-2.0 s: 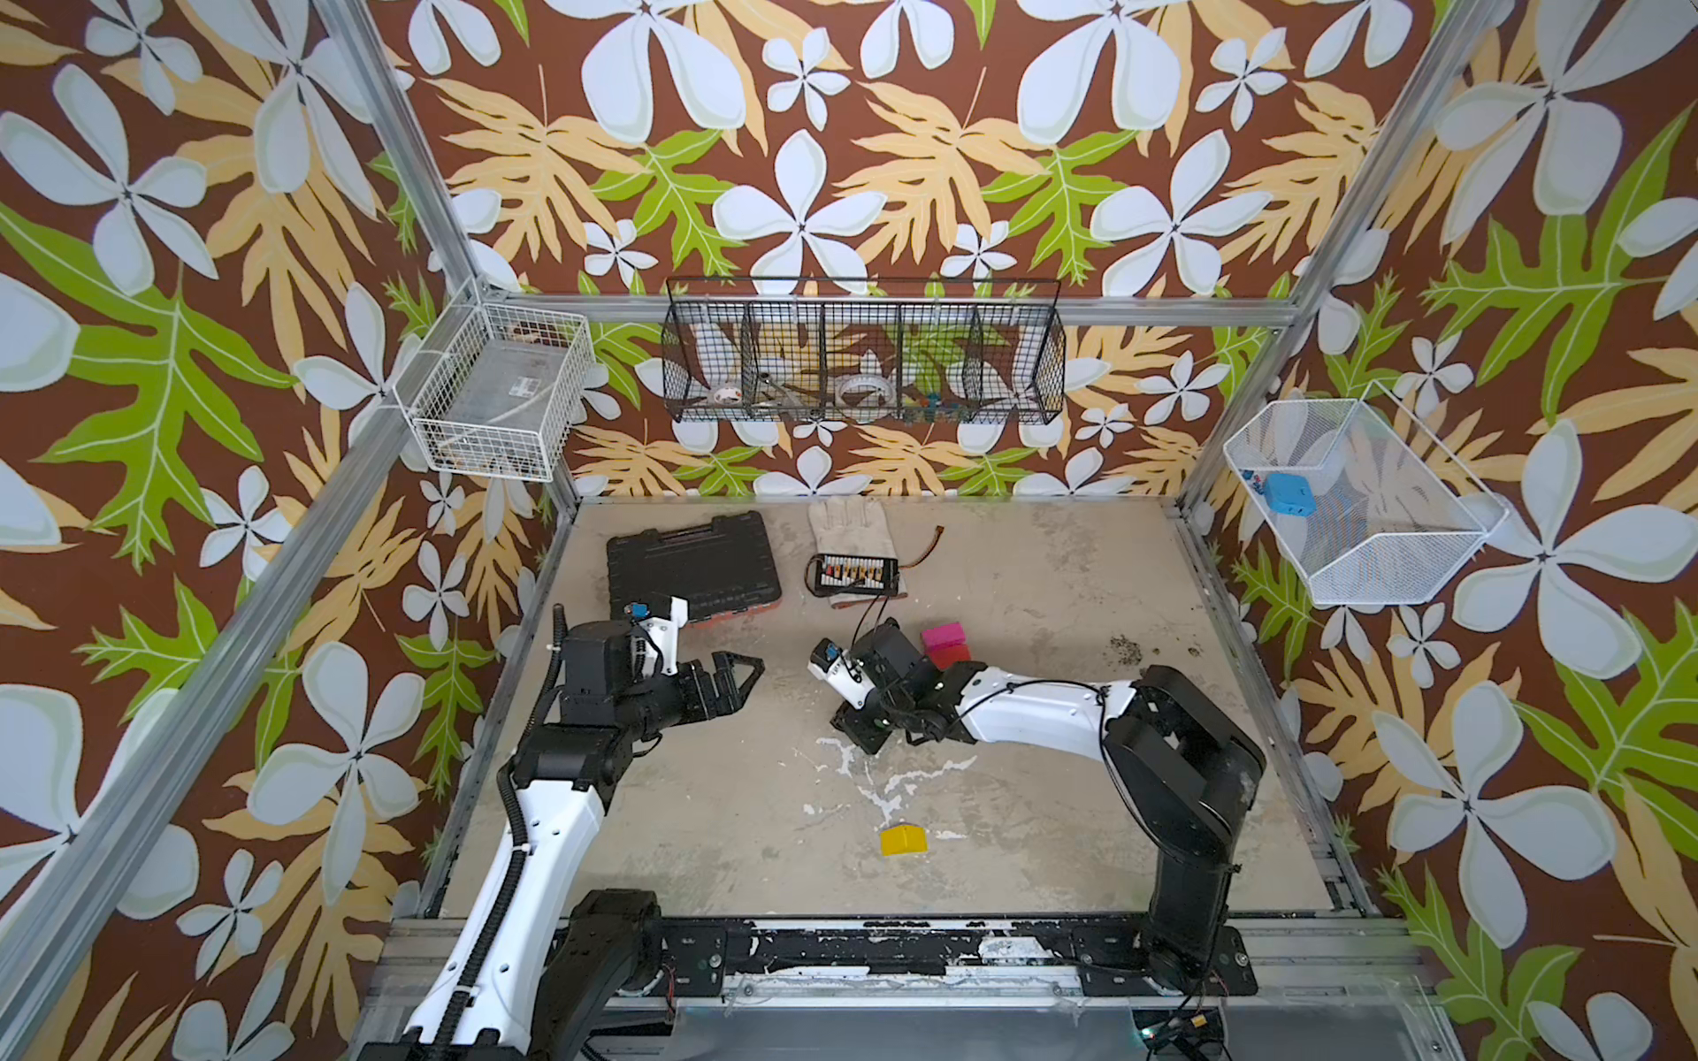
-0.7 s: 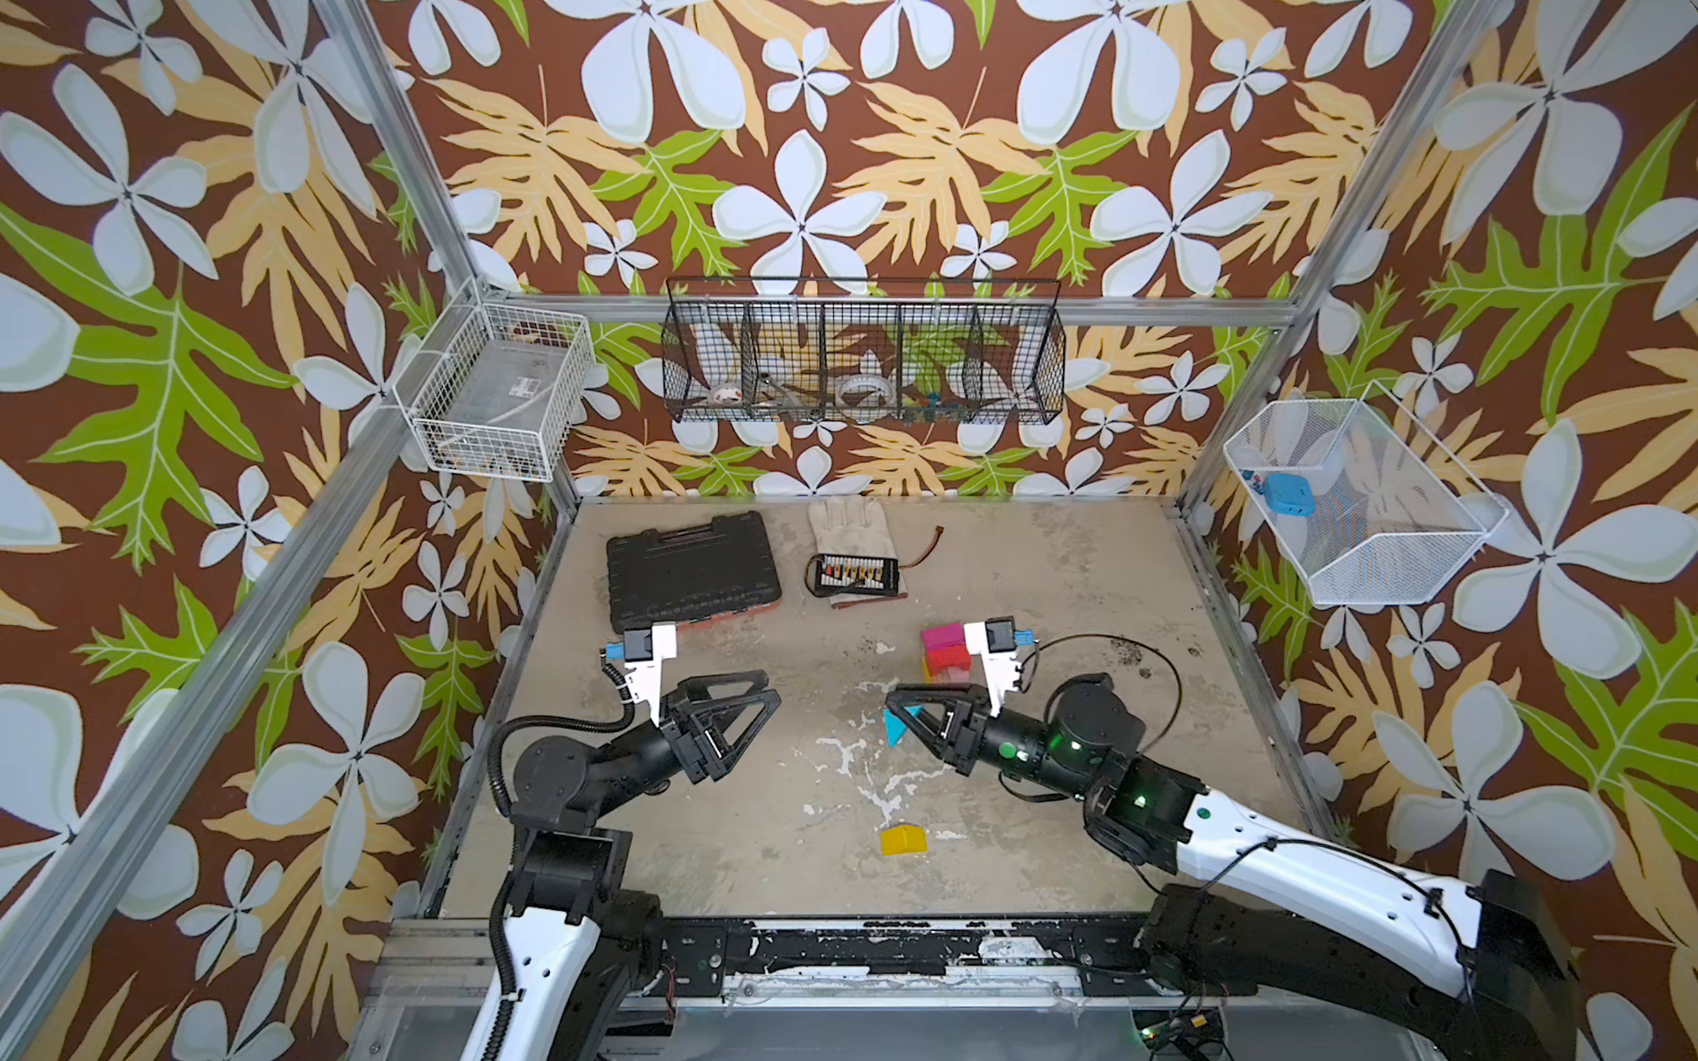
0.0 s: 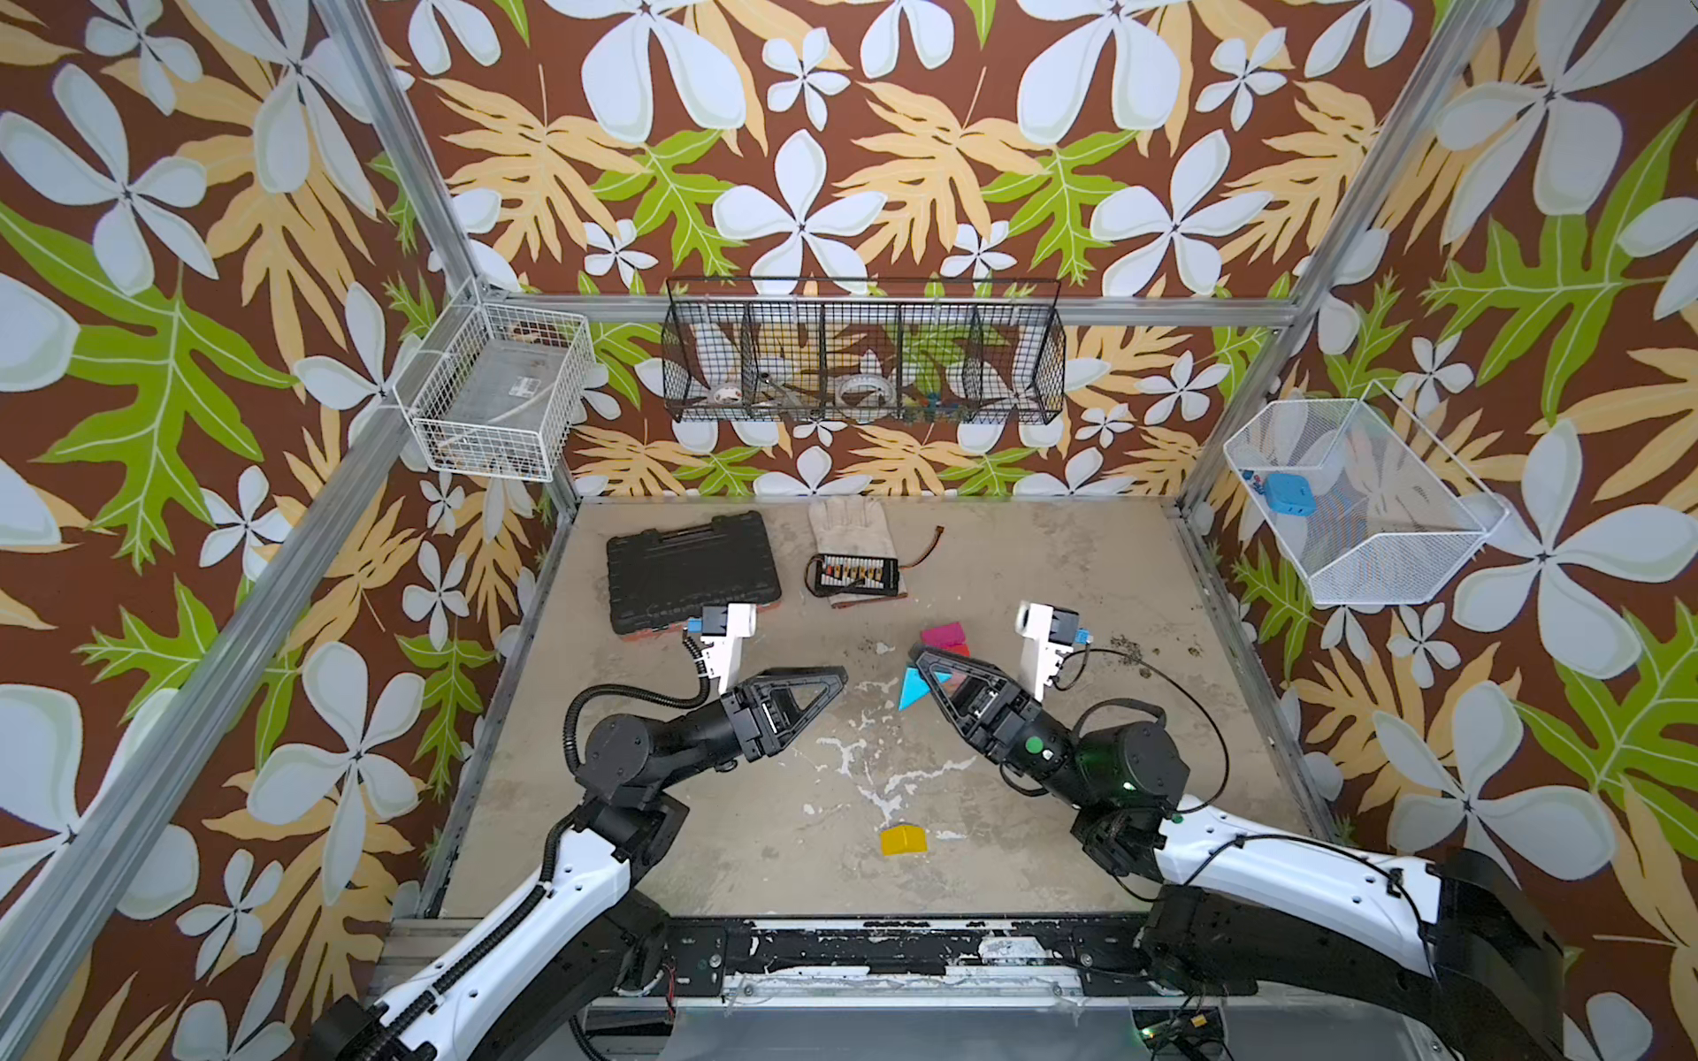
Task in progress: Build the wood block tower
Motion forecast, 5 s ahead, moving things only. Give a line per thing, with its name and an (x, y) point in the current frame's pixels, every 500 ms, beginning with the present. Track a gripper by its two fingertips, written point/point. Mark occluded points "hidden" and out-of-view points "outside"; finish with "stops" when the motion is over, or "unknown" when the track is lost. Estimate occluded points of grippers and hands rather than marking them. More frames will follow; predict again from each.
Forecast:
teal triangular block: (918, 684) (872, 675) (846, 666) (844, 665) (851, 656) (859, 641) (868, 623) (889, 599) (922, 603) (944, 611) (947, 624)
robot's left gripper: (843, 670)/(838, 678) (844, 665)/(839, 673) (845, 666)/(842, 671) (843, 666)/(838, 672) (843, 663)/(841, 668) (842, 646)/(845, 653) (852, 619)/(863, 629) (877, 594)/(888, 610) (914, 605)/(921, 623) (949, 600)/(956, 615) (942, 623)/(949, 638)
robot's right gripper: (919, 656)/(914, 650) (861, 645)/(857, 641) (839, 639)/(835, 635) (842, 643)/(838, 639) (844, 645)/(840, 641) (885, 647)/(881, 635) (1020, 668)/(1056, 674) (1071, 686)/(1128, 701) (1082, 679)/(1147, 704) (1107, 684)/(1168, 715) (1109, 680)/(1169, 712)

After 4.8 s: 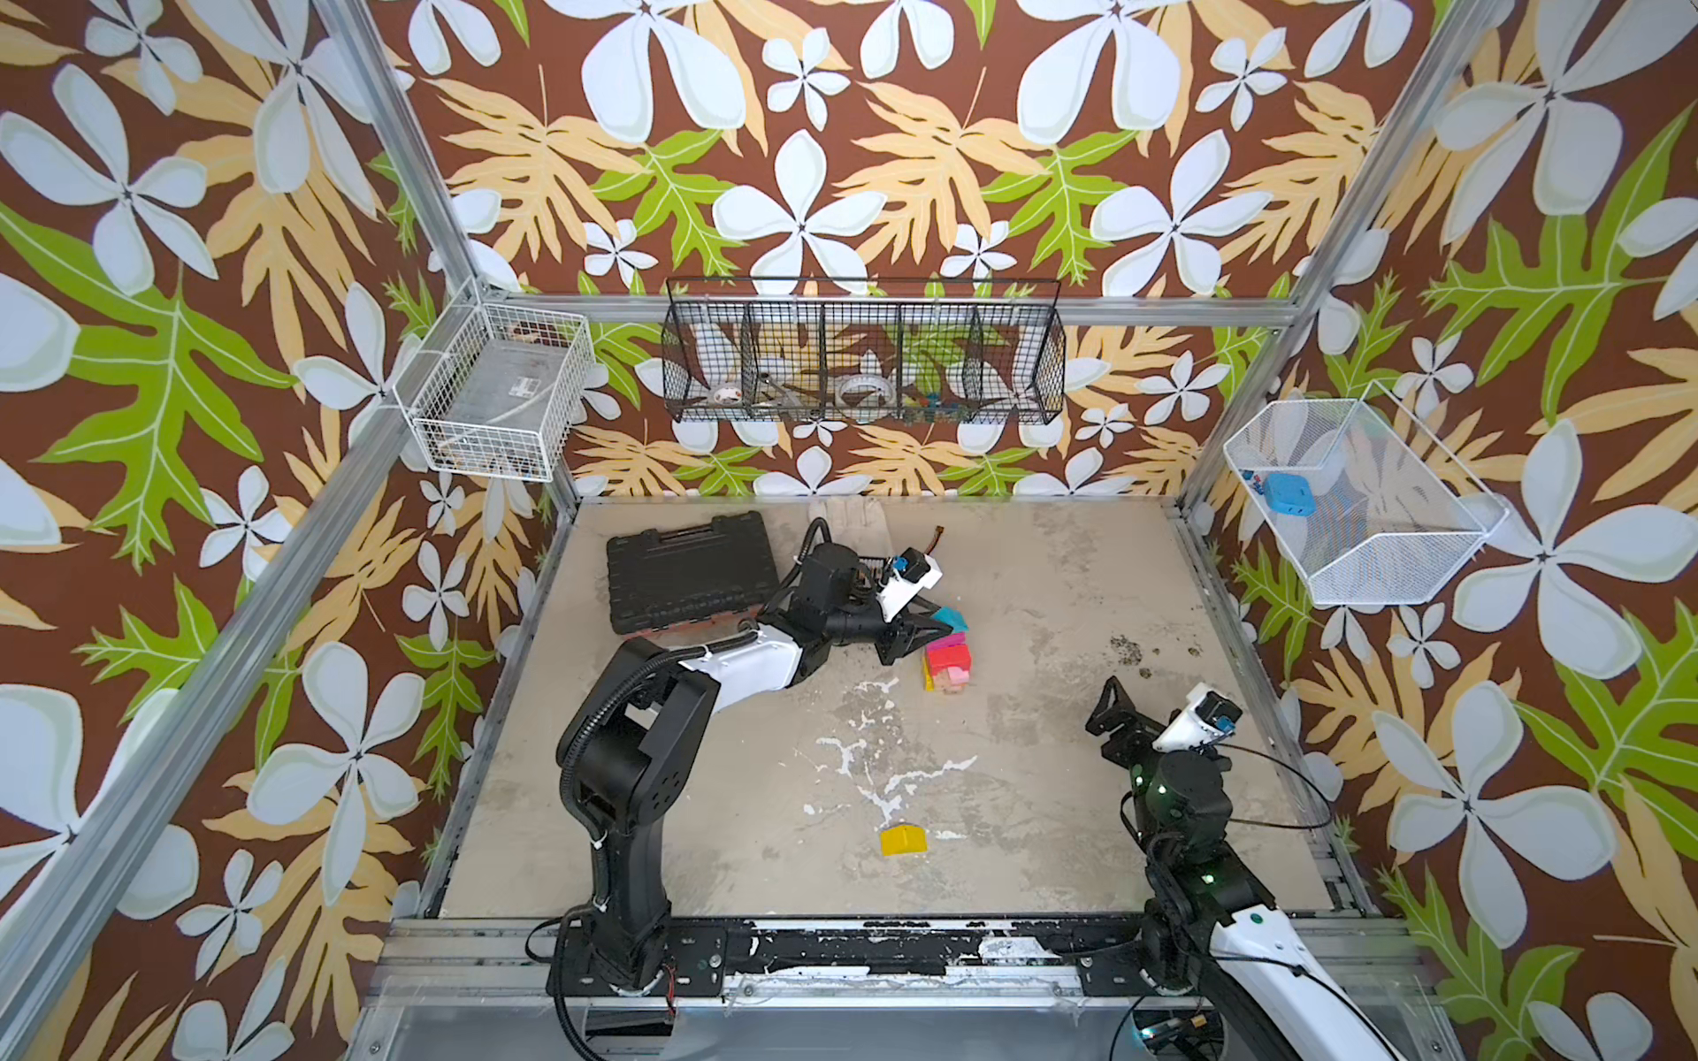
robot's left gripper: (943, 614)/(951, 629) (944, 622)/(951, 637) (938, 618)/(945, 633) (939, 615)/(946, 629) (939, 615)/(947, 630) (939, 619)/(946, 633) (939, 618)/(946, 632) (939, 617)/(947, 633) (936, 613)/(949, 637) (918, 588)/(946, 638) (895, 719)/(918, 777)

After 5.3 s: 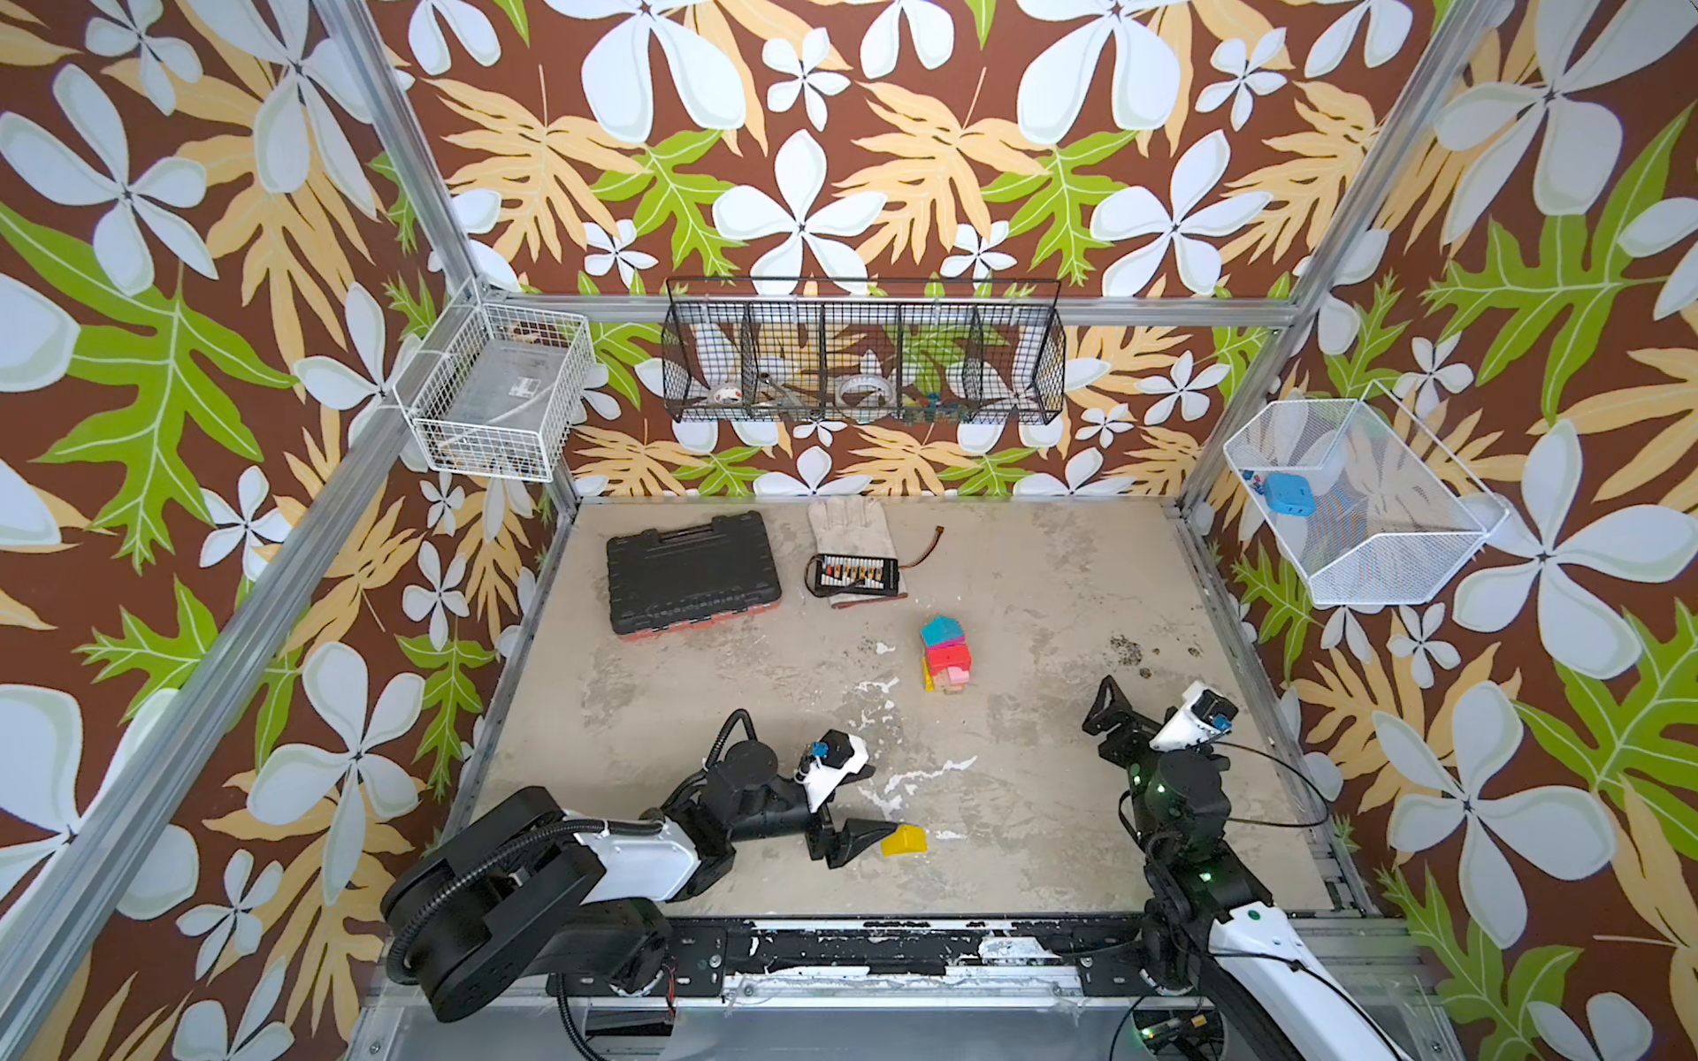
yellow block: (902, 838) (902, 838) (902, 838) (904, 837) (921, 815) (957, 749) (976, 687) (965, 669) (956, 658) stops
robot's left gripper: (874, 773)/(894, 826) (889, 793)/(909, 843) (896, 796)/(916, 846) (902, 814)/(916, 855) (909, 820)/(916, 842) (964, 727)/(973, 749) (980, 675)/(989, 695) (968, 659)/(977, 678) (962, 654)/(971, 671) stops

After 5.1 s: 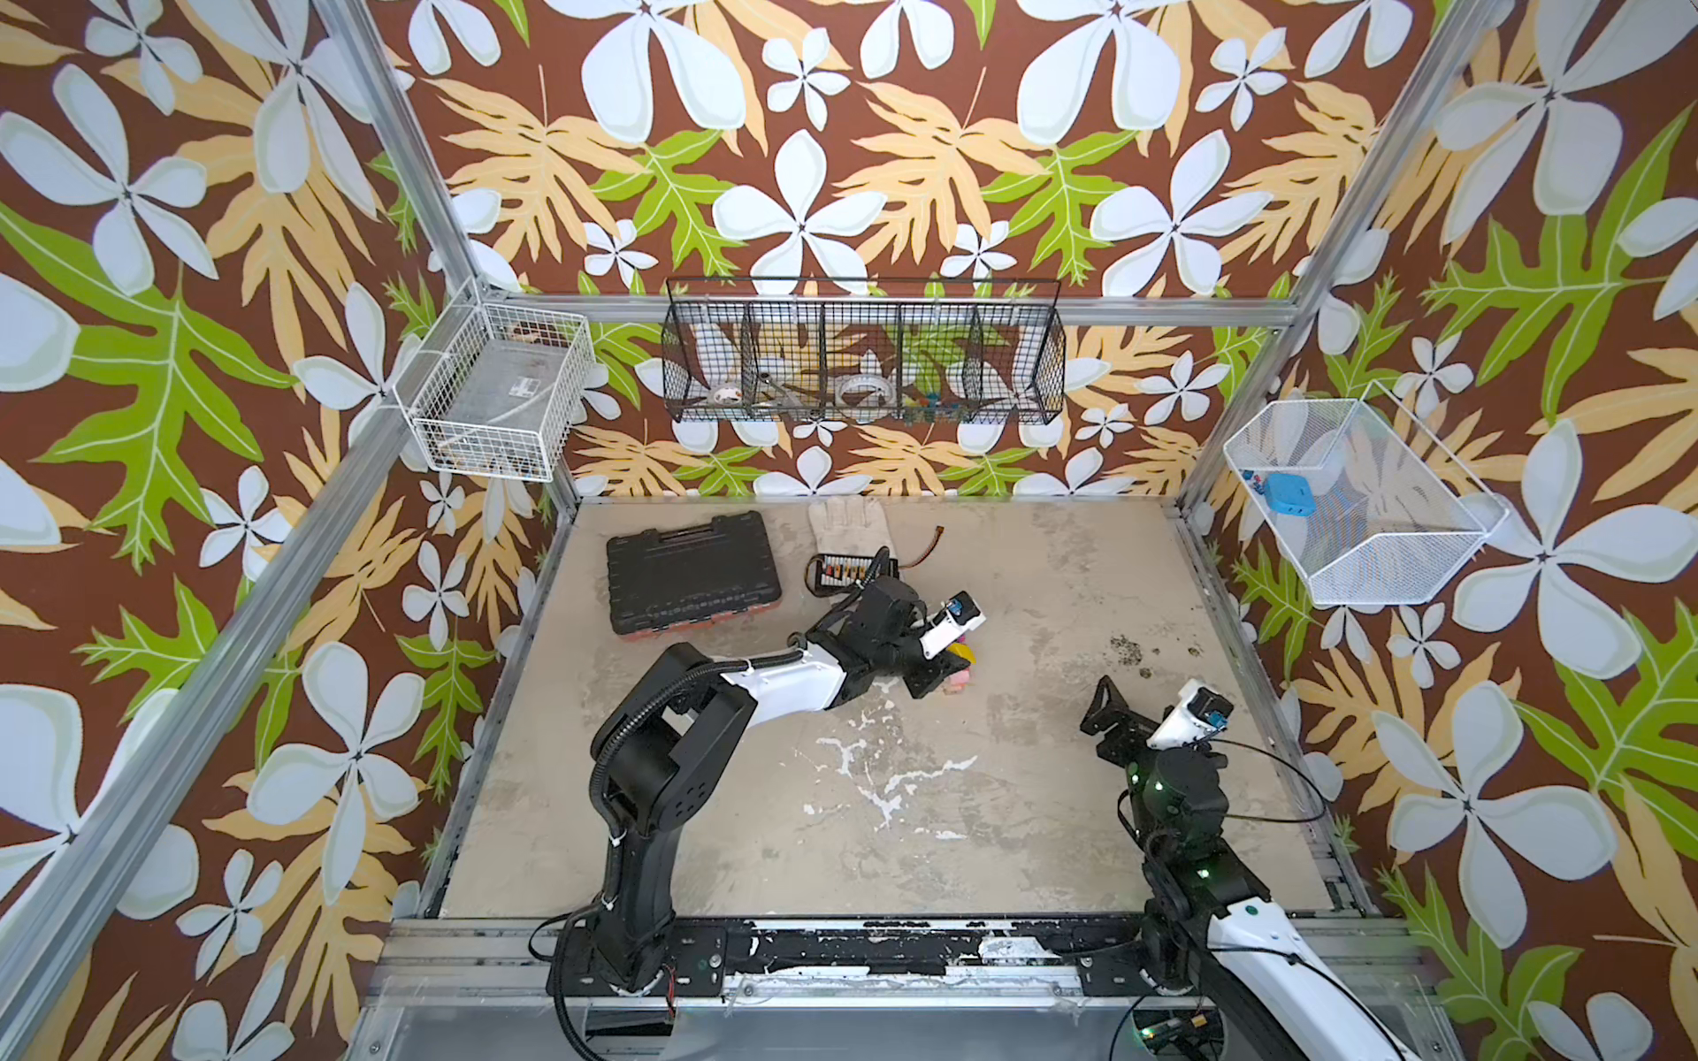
robot's left gripper: (957, 645)/(967, 662) (955, 645)/(965, 662) (954, 641)/(967, 663) (956, 640)/(969, 663) (959, 636)/(973, 659) (964, 629)/(978, 654) (957, 683)/(960, 689) (968, 682)/(971, 689) (971, 669)/(975, 675) stops

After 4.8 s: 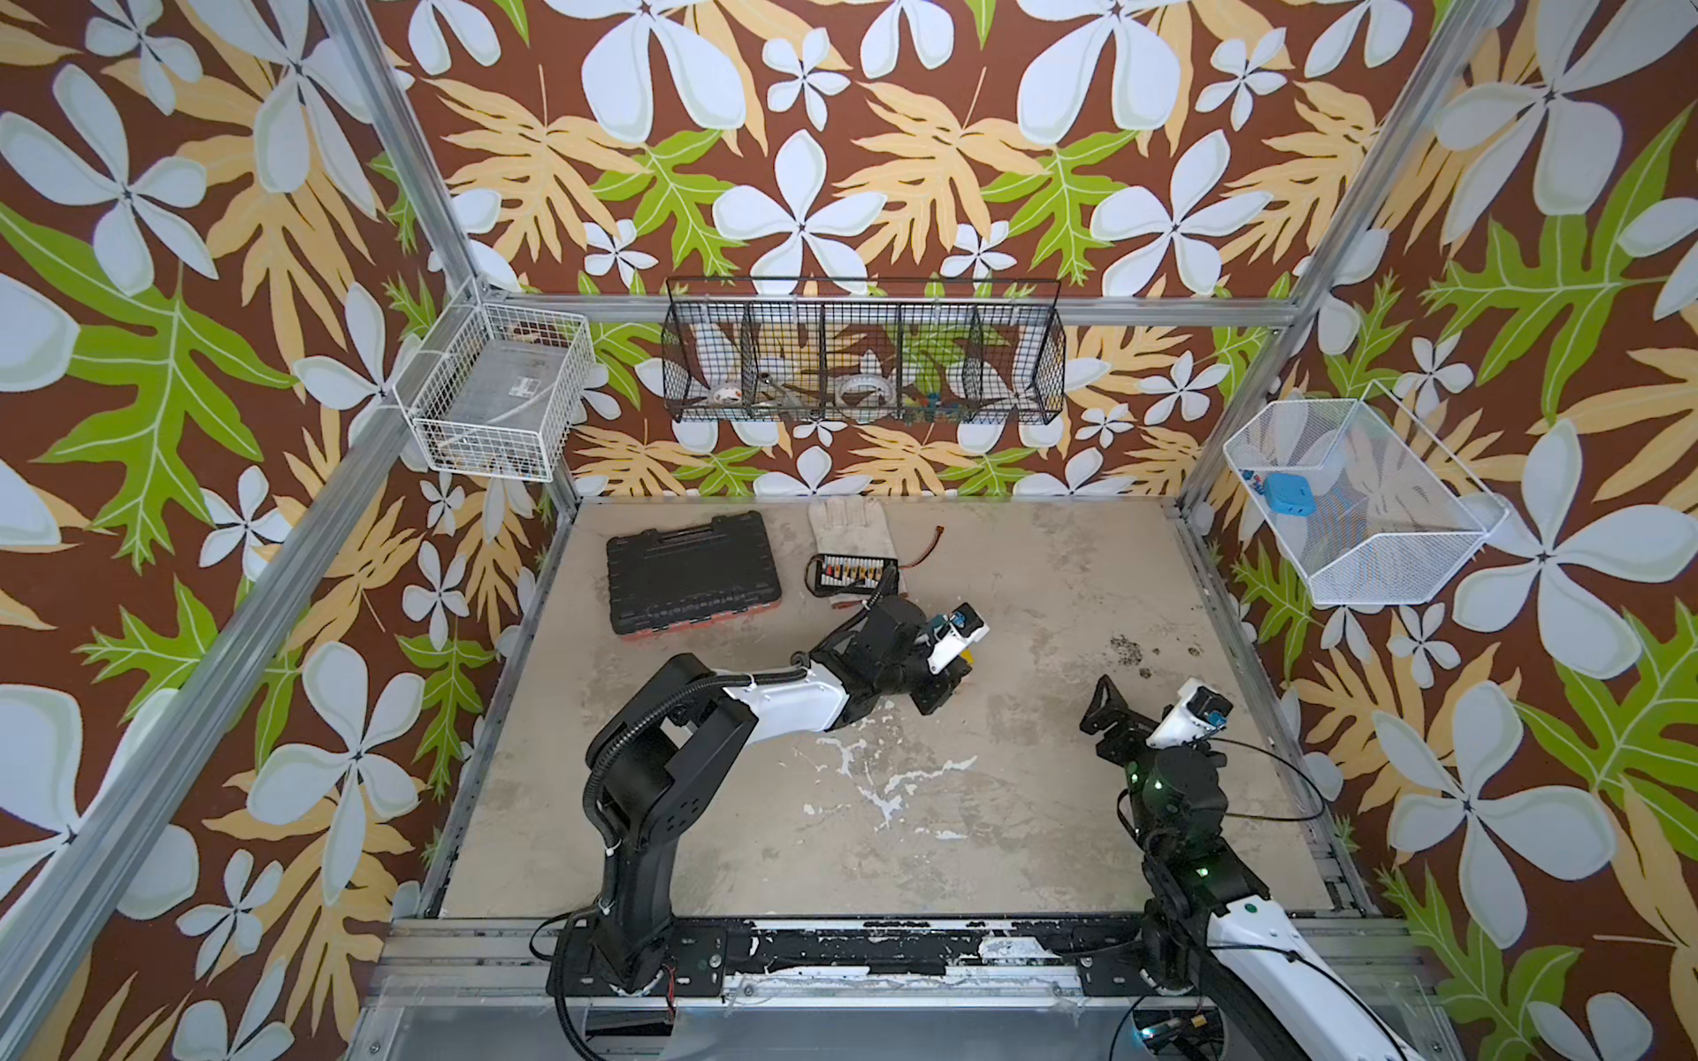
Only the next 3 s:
robot's left gripper: (965, 664)/(970, 671) (964, 662)/(969, 668) (961, 663)/(965, 669) (959, 657)/(967, 669) (857, 586)/(911, 635) (632, 656)/(700, 642) (623, 663)/(690, 649)
robot's right gripper: (1102, 680)/(1163, 708) (1102, 679)/(1163, 708) (1102, 679)/(1163, 708) (1102, 679)/(1163, 708) (1128, 660)/(1187, 700) (1102, 627)/(1177, 646) (1092, 665)/(1156, 672)

